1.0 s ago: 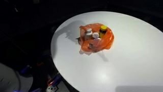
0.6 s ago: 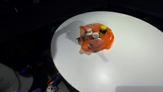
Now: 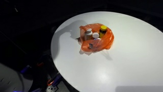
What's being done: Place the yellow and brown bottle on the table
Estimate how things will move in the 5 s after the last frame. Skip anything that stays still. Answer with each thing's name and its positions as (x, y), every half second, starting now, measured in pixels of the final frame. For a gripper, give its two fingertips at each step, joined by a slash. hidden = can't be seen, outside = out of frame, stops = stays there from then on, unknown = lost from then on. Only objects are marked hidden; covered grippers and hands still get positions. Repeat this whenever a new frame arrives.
brown bottle with yellow cap: (103, 32) (103, 32) (103, 32) (103, 32) (103, 32) (103, 32) (103, 32) (103, 32) (101, 27) (98, 21) (96, 15)
black robot gripper: outside outside outside outside outside outside (100, 22)/(113, 27) (100, 26)/(111, 31) (99, 20)/(107, 23) (97, 14)/(102, 15) (96, 7)/(98, 7)

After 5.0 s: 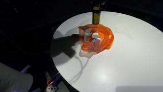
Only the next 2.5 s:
brown bottle with yellow cap: (96, 15) (87, 10) (83, 21) (85, 29) stops
black robot gripper: (96, 7)/(98, 7) (86, 3)/(87, 2) (82, 15)/(84, 15) (82, 24)/(89, 24) (79, 20)/(91, 21) (77, 12)/(91, 12)

